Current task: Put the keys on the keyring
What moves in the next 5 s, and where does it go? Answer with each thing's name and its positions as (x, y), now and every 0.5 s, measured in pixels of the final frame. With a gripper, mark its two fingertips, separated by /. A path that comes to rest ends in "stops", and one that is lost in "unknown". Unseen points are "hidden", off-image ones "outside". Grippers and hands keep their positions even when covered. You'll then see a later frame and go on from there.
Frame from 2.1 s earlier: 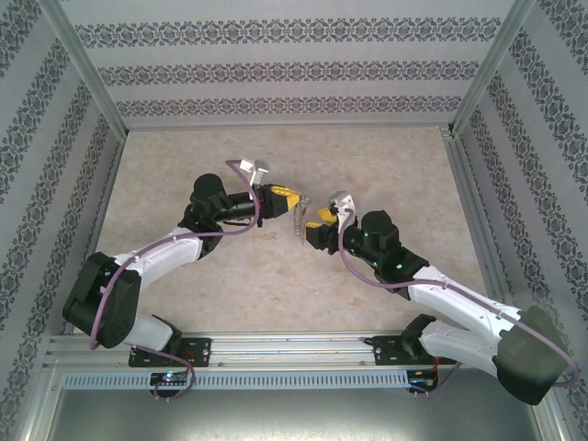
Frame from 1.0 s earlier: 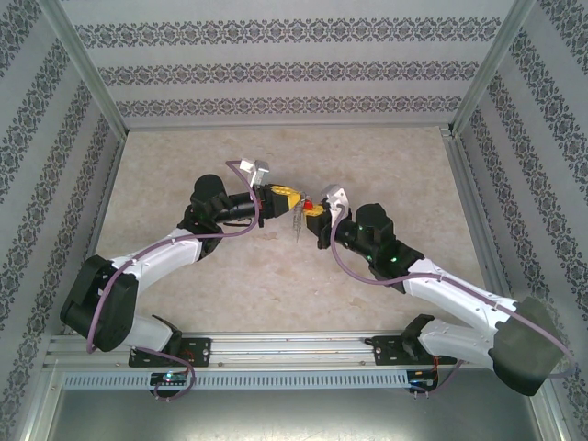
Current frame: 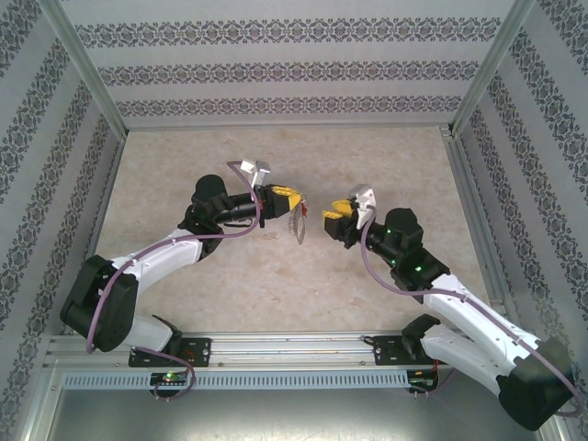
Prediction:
metal keyring plate with rings: (299, 220) (297, 221) (298, 220) (295, 224) (305, 224) (303, 219) (297, 215) (297, 213) (308, 212) stops
key with red tag: (304, 208) (304, 209) (304, 212) (303, 213) (304, 210) (305, 205) (307, 200) stops
robot's left gripper: (299, 196)/(299, 197) (300, 197)/(300, 197) (301, 199)/(301, 199) (301, 199)/(301, 199) (301, 199)/(301, 199) (303, 194)/(304, 194) (305, 187)/(306, 187) stops
robot's right gripper: (322, 213)/(331, 206) (310, 212)/(315, 205) (304, 211)/(306, 207) (305, 209)/(305, 209) (305, 211)/(311, 203) (324, 190)/(332, 183) (314, 189)/(321, 184) (313, 190)/(319, 186) (312, 198)/(317, 193) (309, 198)/(315, 193) (309, 191)/(315, 186)

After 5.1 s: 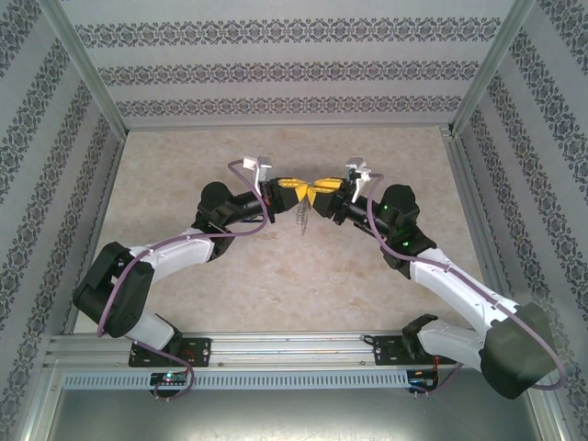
metal keyring plate with rings: (304, 211) (300, 211) (303, 211) (304, 211) (302, 210) (301, 212) (297, 220) (294, 222) (296, 221) (301, 221) (295, 214)
key with red tag: (307, 197) (309, 198) (309, 198) (309, 198) (309, 196) (307, 198) (303, 209) (300, 213) (300, 211) (302, 208) (300, 200)
robot's left gripper: (307, 186)/(307, 186) (306, 185)/(307, 185) (306, 185)/(307, 185) (306, 185)/(307, 186) (292, 178)/(298, 188) (288, 182)/(293, 191) (292, 192)/(294, 201) (293, 193)/(295, 200) (296, 196)/(297, 201) (298, 200)/(298, 200) (296, 193)/(296, 193)
robot's right gripper: (309, 190)/(315, 184) (311, 185)/(312, 185) (311, 185)/(312, 185) (312, 186)/(312, 185) (311, 184)/(311, 184) (308, 187)/(309, 187) (300, 198)/(300, 197) (299, 199)/(299, 198) (298, 198)/(298, 198) (299, 197)/(299, 197) (307, 189)/(315, 179)

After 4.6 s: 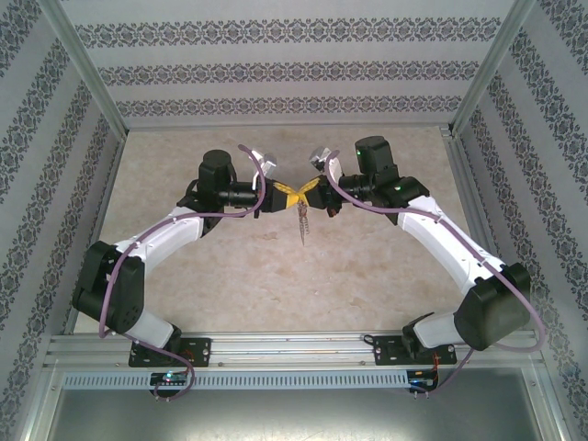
metal keyring plate with rings: (302, 220) (295, 211) (297, 201) stops
key with red tag: (302, 208) (300, 198) (302, 189) (303, 185) stops
robot's left gripper: (298, 198)/(298, 198) (296, 190)/(296, 190) (295, 180)/(295, 180) (296, 175)/(296, 175) stops
robot's right gripper: (299, 195)/(299, 195) (314, 187)/(324, 178) (330, 198)/(343, 192) (320, 198)/(333, 190) (314, 197)/(326, 189) (313, 187)/(320, 180) (307, 185)/(312, 178) (305, 180)/(308, 176) (304, 180)/(306, 178) (310, 175)/(315, 170) (310, 167)/(314, 162)

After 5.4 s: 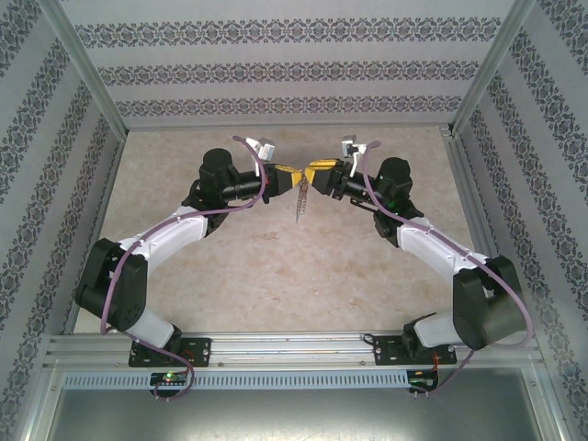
metal keyring plate with rings: (300, 199) (300, 199) (302, 197) (307, 195) (314, 195) (313, 202) (317, 205) (312, 209) (314, 207) (320, 204) (319, 206)
key with red tag: (303, 185) (303, 186) (304, 185) (311, 183) (321, 185) (323, 192) stops
robot's left gripper: (301, 175)/(301, 175) (301, 173)/(301, 173) (302, 174)/(302, 174) (300, 166)/(304, 171) (298, 155)/(304, 163) (304, 171)/(309, 178) (314, 177)/(317, 184) (317, 182)/(319, 187) stops
robot's right gripper: (306, 170)/(310, 166) (304, 176)/(306, 173) (304, 175)/(306, 173) (310, 170)/(310, 170) (320, 168)/(321, 168) (322, 180)/(322, 180) (321, 182)/(321, 182) (320, 182)/(321, 182) (320, 182)/(320, 182) (320, 182)/(324, 176) (334, 173)/(344, 162)

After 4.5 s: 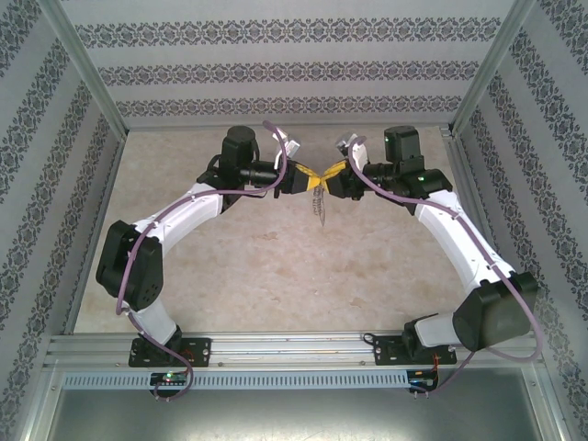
metal keyring plate with rings: (320, 204) (319, 206) (316, 203) (313, 198) (310, 193) stops
key with red tag: (321, 190) (319, 192) (317, 189) (315, 183) (312, 178) stops
robot's left gripper: (319, 181)/(319, 181) (319, 185)/(319, 185) (317, 183)/(317, 183) (315, 178)/(315, 178) (309, 169)/(309, 169) stops
robot's right gripper: (320, 182)/(324, 176) (334, 173)/(345, 162) (350, 167)/(365, 160) (349, 176)/(363, 171) (328, 202)/(341, 197) (323, 211)/(335, 206) (317, 200)/(329, 194) (300, 194)/(312, 188) (312, 190)/(324, 183) (325, 188)/(336, 180) (317, 184)/(325, 176)

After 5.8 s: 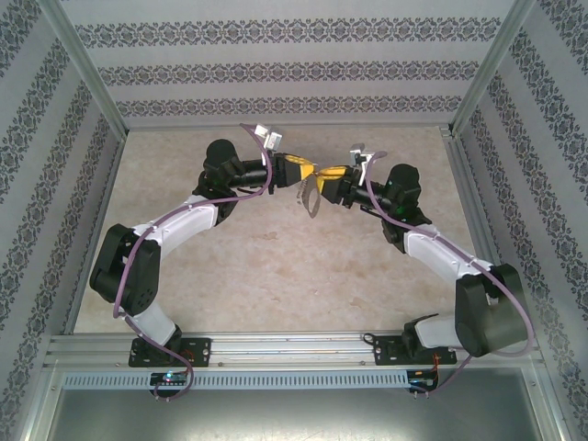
robot's right gripper: (316, 179)/(320, 173) (320, 181)/(321, 181) (325, 180)/(325, 180) (330, 180)/(330, 180) (327, 174)/(327, 174) (328, 171)/(328, 171) (328, 168)/(328, 168) (323, 175)/(323, 175) (330, 171)/(330, 171) stops

